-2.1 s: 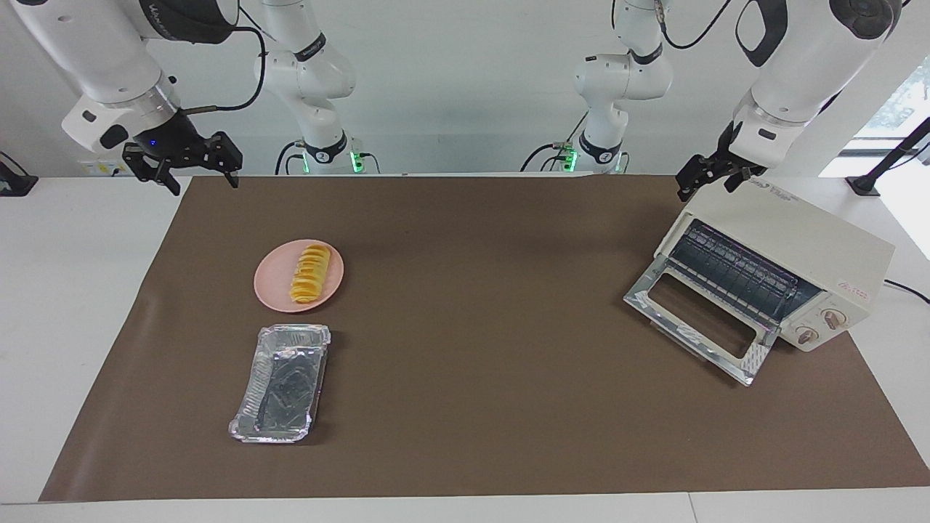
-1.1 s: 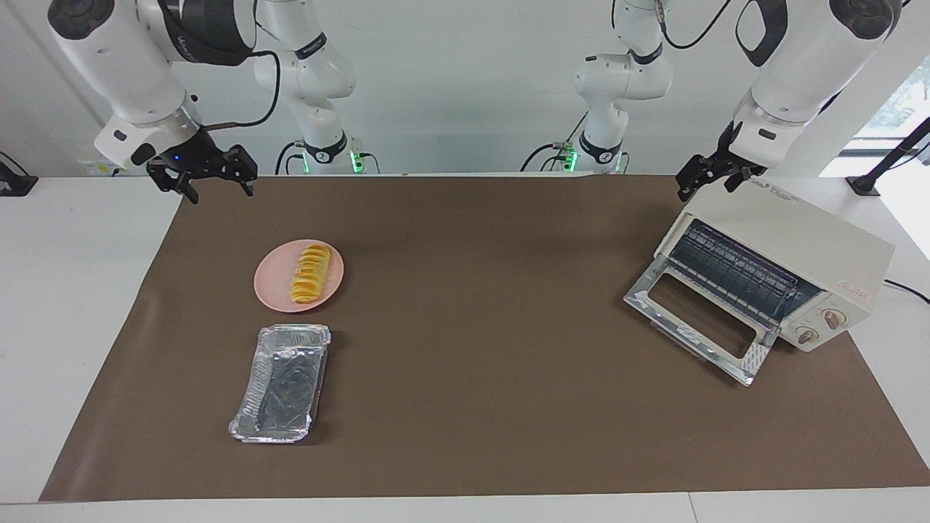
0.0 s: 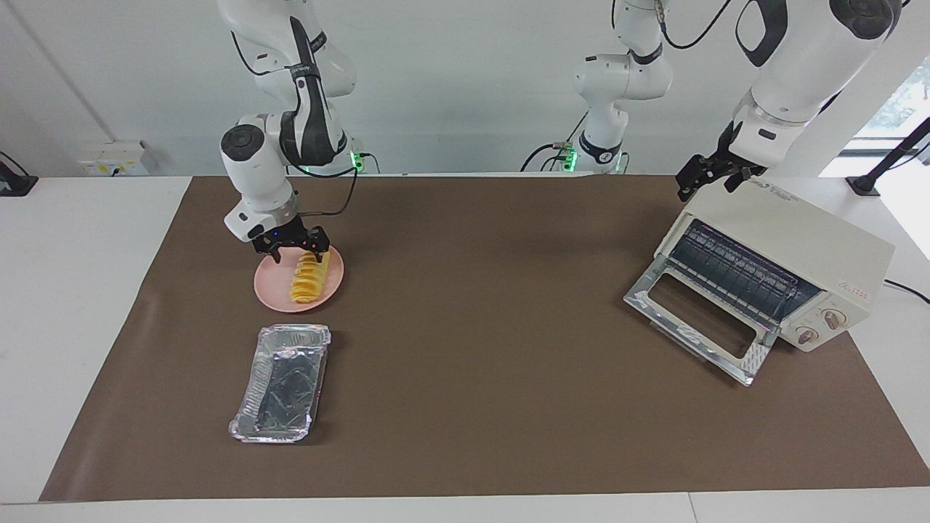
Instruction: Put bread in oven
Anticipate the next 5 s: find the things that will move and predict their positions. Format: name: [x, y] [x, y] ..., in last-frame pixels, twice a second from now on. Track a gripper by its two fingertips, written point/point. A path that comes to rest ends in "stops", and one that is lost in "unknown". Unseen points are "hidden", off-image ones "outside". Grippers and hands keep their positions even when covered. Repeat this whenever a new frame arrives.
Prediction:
yellow ridged bread loaf: [310, 273] [310, 273] [310, 273] [309, 275] [295, 281] [279, 301] [281, 348] [289, 384] stops
robot's right gripper: [280, 262]/[319, 261] [292, 270]/[330, 271] [294, 273]/[329, 273] [306, 277]/[316, 277] [294, 271]/[299, 271] [274, 308]/[280, 308] [278, 372]/[283, 372] [288, 384]/[293, 384] [271, 378]/[298, 375] [230, 366]/[279, 362] [221, 379]/[267, 373]

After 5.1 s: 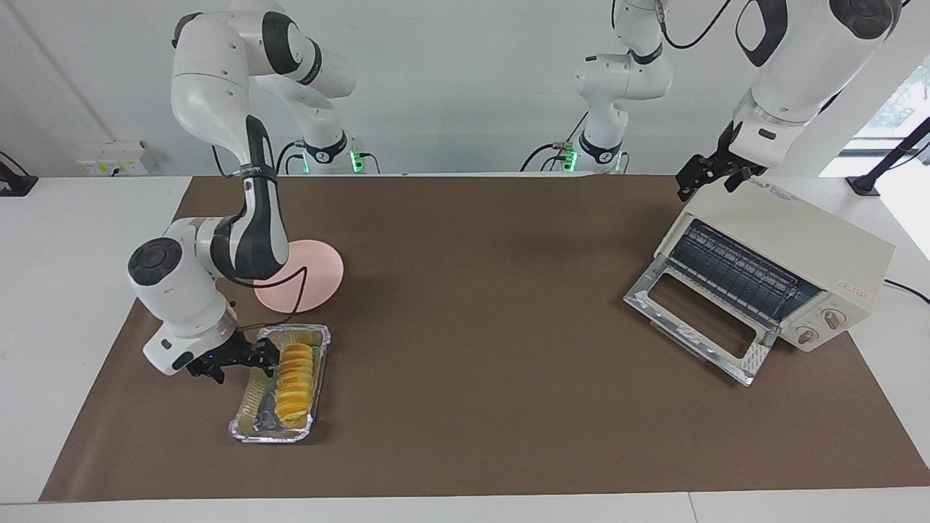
yellow ridged bread loaf: [295, 382] [293, 382] [291, 379] [336, 329] [414, 298] [500, 280] [501, 286] [504, 291] stops
aluminium foil tray: [282, 384] [280, 384] [279, 380] [334, 331] [413, 298] [503, 279] [503, 285] stops
robot's left gripper: [685, 197]/[728, 188] [685, 197]/[728, 188] [685, 197]/[728, 188] [685, 197]/[728, 188] [685, 197]/[728, 188] [685, 197]/[728, 188] [685, 197]/[728, 188] [684, 197]/[727, 188] [651, 202]/[697, 196] [536, 225]/[582, 224] [495, 273]/[538, 273]
robot's right gripper: [223, 379]/[268, 373] [247, 379]/[260, 377] [254, 373]/[254, 373] [297, 323]/[298, 323] [413, 276]/[414, 276] [469, 273]/[469, 273] [473, 280]/[474, 280] [474, 284]/[475, 284] [466, 285]/[487, 283] [429, 273]/[471, 272] [357, 280]/[402, 275]

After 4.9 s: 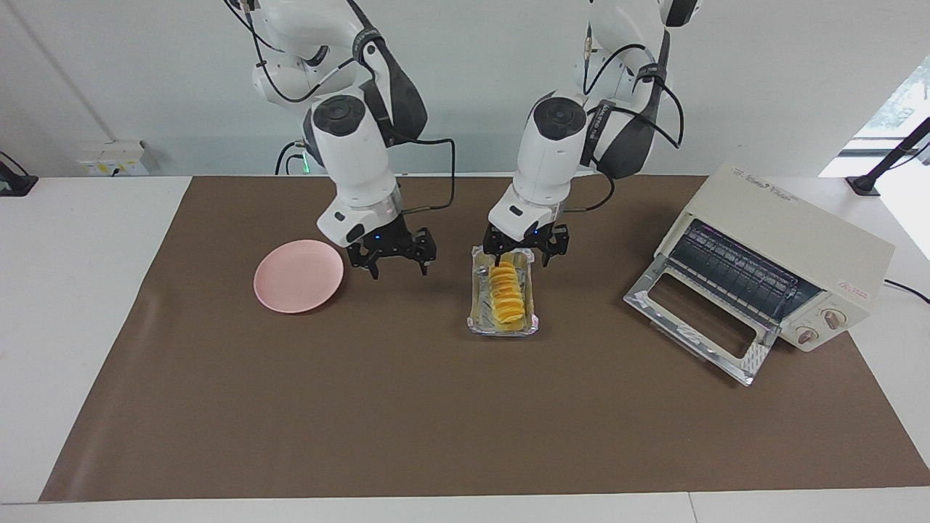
yellow ridged bread loaf: [507, 293] [507, 293] [507, 293] [508, 296] [559, 302] [676, 302] [703, 296] [724, 276] [728, 268] stops
aluminium foil tray: [503, 291] [503, 291] [503, 291] [507, 294] [564, 302] [683, 302] [711, 297] [731, 278] [733, 273] stops
robot's left gripper: [498, 268]/[541, 268] [450, 278]/[490, 279] [459, 290]/[480, 290] [470, 291]/[471, 291] [526, 303]/[527, 303] [660, 311]/[660, 310] [710, 305]/[711, 304] [715, 292]/[715, 292] [719, 284]/[719, 283] [717, 280]/[717, 279] [711, 289]/[725, 274]
robot's right gripper: [370, 278]/[415, 273] [280, 262]/[329, 253] [222, 213]/[272, 204] [206, 182]/[258, 175] [193, 185]/[248, 179] [195, 187]/[250, 180] stops

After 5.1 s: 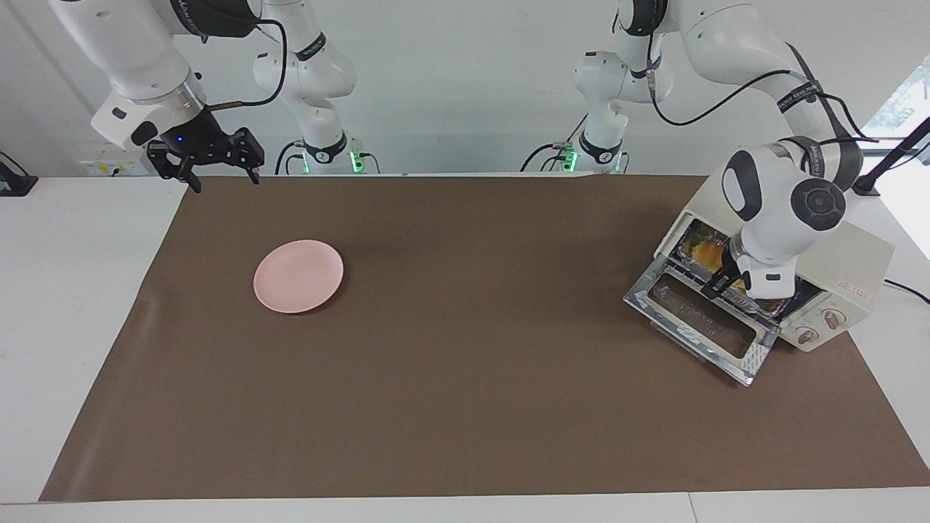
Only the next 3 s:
robot's left gripper: [710, 294]/[729, 273] [717, 297]/[747, 270] [722, 238]/[764, 224] [716, 195]/[761, 190] [708, 193]/[754, 189] [707, 196]/[755, 192] [699, 200]/[748, 198]

